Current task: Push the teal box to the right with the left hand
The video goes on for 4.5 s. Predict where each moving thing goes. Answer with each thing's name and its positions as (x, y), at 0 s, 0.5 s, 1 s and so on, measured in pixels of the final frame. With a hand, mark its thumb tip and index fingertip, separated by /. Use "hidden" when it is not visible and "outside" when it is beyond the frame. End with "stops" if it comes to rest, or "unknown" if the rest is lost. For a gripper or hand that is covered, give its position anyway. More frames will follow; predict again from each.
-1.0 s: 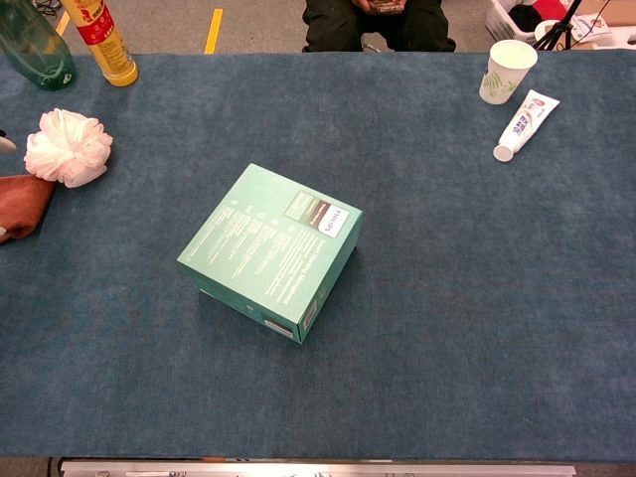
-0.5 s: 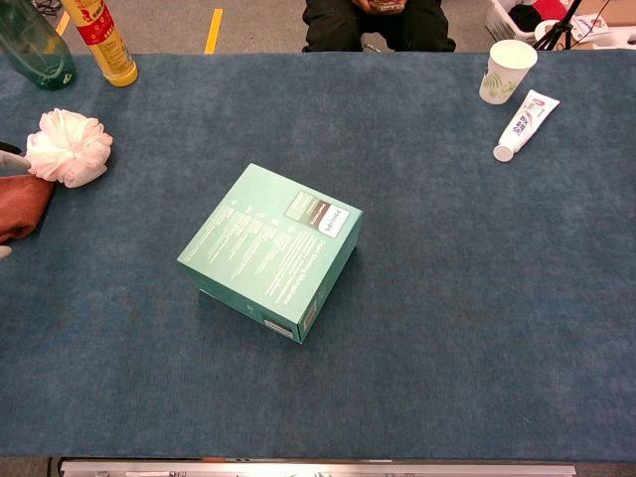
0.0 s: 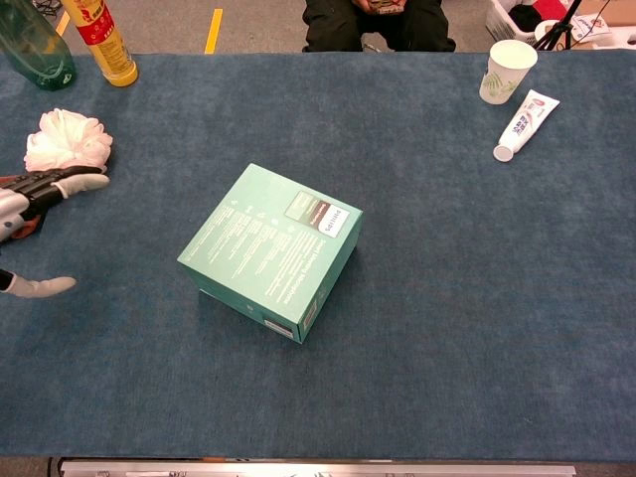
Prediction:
teal Philips box: (272, 251) (272, 251) (274, 250) (284, 245) (287, 241) (290, 240) (302, 234) stops
left robot hand: (75, 281)/(108, 180) (151, 303)/(199, 210) (192, 292)/(238, 199) (208, 269)/(246, 174) (198, 261)/(233, 165) (220, 262)/(255, 165) (227, 256)/(260, 160) (227, 259)/(261, 165) (210, 253)/(243, 157) (123, 235)/(137, 131)

